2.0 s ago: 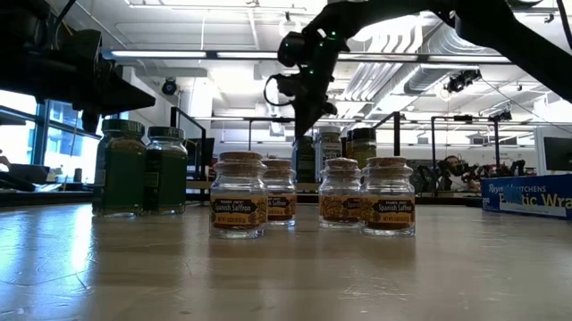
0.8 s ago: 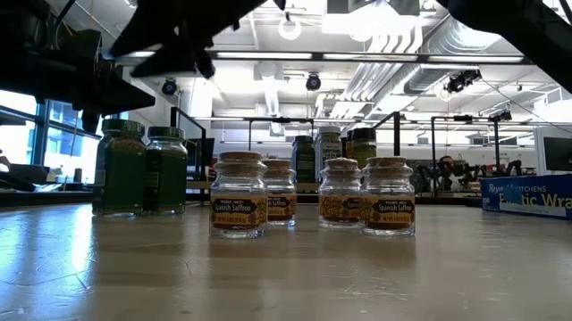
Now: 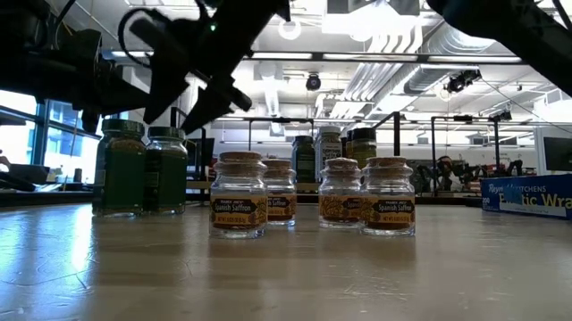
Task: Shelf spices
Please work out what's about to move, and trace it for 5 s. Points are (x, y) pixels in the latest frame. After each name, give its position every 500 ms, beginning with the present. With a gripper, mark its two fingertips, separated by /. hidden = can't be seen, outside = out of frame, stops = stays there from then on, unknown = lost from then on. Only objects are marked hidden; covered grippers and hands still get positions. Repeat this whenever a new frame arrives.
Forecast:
green spice bottle: (165, 170) (168, 171) (229, 100) (290, 142) (300, 155) (301, 157) (301, 157) (306, 157) stops
robot's right gripper: (149, 122)/(179, 134) (155, 138)/(179, 145) (218, 79)/(230, 86) (285, 119)/(282, 123) (294, 136)/(292, 138) (297, 134)/(295, 135) (270, 108)/(272, 111) (284, 135)/(284, 136) (274, 121)/(274, 121) (205, 59)/(205, 62) (110, 60)/(144, 88)

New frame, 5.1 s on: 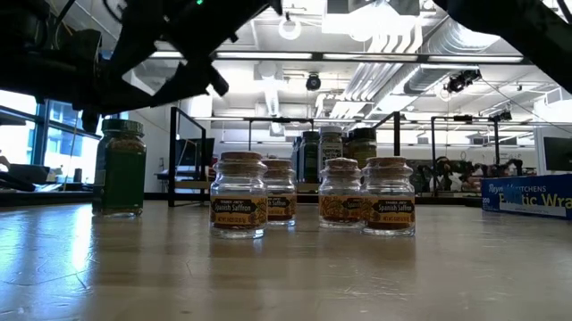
green spice bottle: (120, 168) (130, 169) (145, 170) (172, 171) (179, 172) (181, 172) (181, 172) (185, 172) (197, 173) (273, 134) (299, 149)
robot's right gripper: (108, 75)/(148, 101) (104, 124)/(152, 139) (127, 121)/(157, 132) (188, 111)/(192, 113) (138, 67)/(163, 95) (151, 83)/(178, 108) (168, 116)/(203, 127) (166, 137)/(204, 147) (183, 144)/(205, 149) (262, 112)/(264, 115) (287, 126)/(285, 130)

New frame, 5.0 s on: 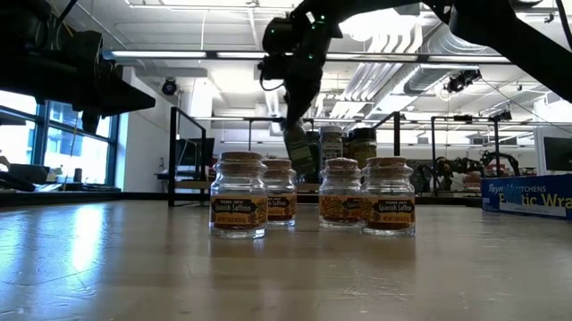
green spice bottle: (299, 149) (302, 152) (302, 153) (299, 153) (301, 153) (302, 153) (302, 153) (302, 153) (304, 154) (310, 154) (311, 154)
robot's right gripper: (287, 126)/(285, 130) (294, 133)/(293, 137) (292, 125)/(294, 129) (295, 125)/(299, 128) (304, 127)/(308, 130) (311, 127)/(315, 130) (312, 117)/(315, 120) (269, 104)/(271, 107) (276, 141)/(276, 141) (281, 139)/(281, 139) (272, 123)/(272, 123)

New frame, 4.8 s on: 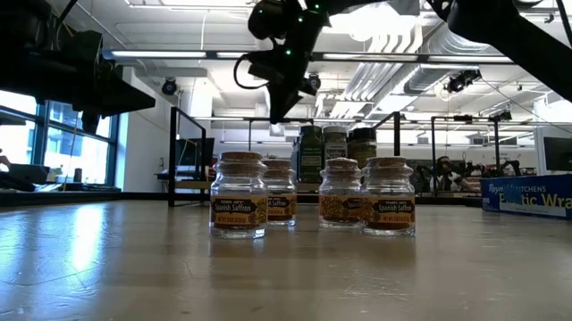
robot's right gripper: (273, 124)/(273, 124) (278, 132)/(278, 132) (294, 144)/(295, 144) (262, 129)/(262, 129) (274, 147)/(274, 147) (283, 153)/(283, 153) (266, 127)/(266, 127) (297, 137)/(297, 137) (300, 146)/(300, 146) (302, 141)/(302, 141) (273, 136)/(273, 136)

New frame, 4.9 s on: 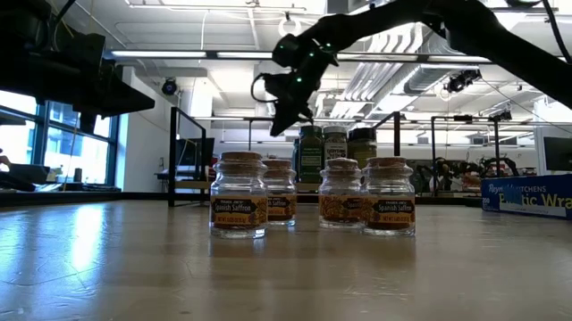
corked saffron jar: (388, 197) (388, 197) (388, 197) (388, 197) (388, 197) (388, 197) (385, 197) (361, 197) (401, 188) (329, 135) (250, 97)
robot's right gripper: (273, 133)/(273, 133) (289, 145)/(289, 145) (284, 130)/(284, 130) (282, 34)/(282, 34) outside (492, 88)/(493, 111) (402, 161)/(399, 182) (340, 207)/(354, 212) (365, 207)/(372, 210) (319, 9)/(323, 36) (241, 97)/(249, 103)

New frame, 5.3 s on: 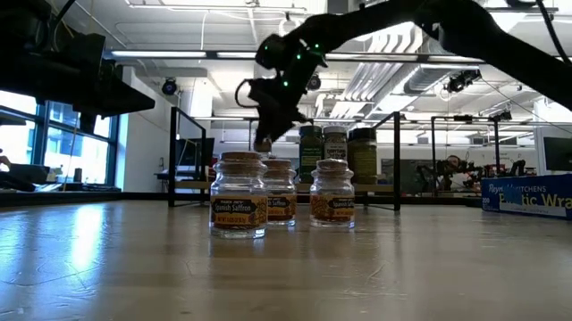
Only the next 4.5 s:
corked saffron jar: (264, 137) (278, 158) (279, 168) hidden hidden hidden hidden hidden hidden hidden
robot's right gripper: (256, 140)/(264, 142) (271, 154)/(278, 154) (272, 157)/(282, 158) (276, 157)/(286, 155) (263, 144)/(269, 144) (276, 165)/(277, 165) (270, 163)/(270, 163) (232, 61)/(232, 62) (309, 68)/(309, 68) (328, 125)/(325, 138)

